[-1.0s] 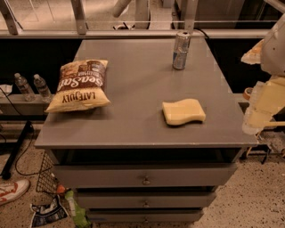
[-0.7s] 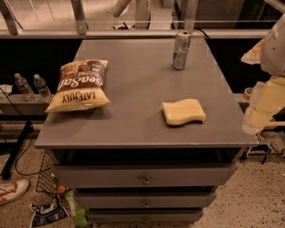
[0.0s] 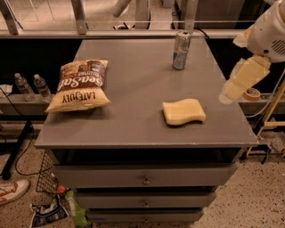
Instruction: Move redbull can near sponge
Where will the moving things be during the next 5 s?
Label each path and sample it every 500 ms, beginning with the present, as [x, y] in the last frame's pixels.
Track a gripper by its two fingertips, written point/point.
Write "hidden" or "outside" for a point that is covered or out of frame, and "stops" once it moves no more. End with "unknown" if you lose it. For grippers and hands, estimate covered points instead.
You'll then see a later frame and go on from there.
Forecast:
robot gripper: [225, 99]/[235, 42] [208, 86]/[230, 37] [202, 80]/[228, 34] [192, 72]/[219, 32] [177, 61]/[203, 31] [169, 55]/[192, 31] [167, 49]/[187, 28] [165, 46]/[183, 27] [163, 43]/[178, 27] [168, 40]/[173, 33] [170, 39]/[174, 31]

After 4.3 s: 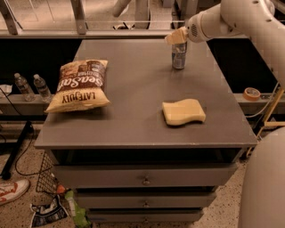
Red Bull can: [179, 50] [181, 49] [182, 48] [182, 50] [178, 60] [174, 70] [174, 76] [175, 79] [176, 83] [179, 84] [179, 84]
robot gripper: [167, 41]/[173, 34] [169, 39]/[174, 32] [171, 38]/[175, 29] [171, 40]/[175, 31] [167, 50]/[171, 41] [163, 60]/[167, 50] [163, 65]/[167, 56] [165, 69]/[169, 60] [167, 73]/[171, 64] [170, 74]/[175, 65] [171, 75]/[176, 65]

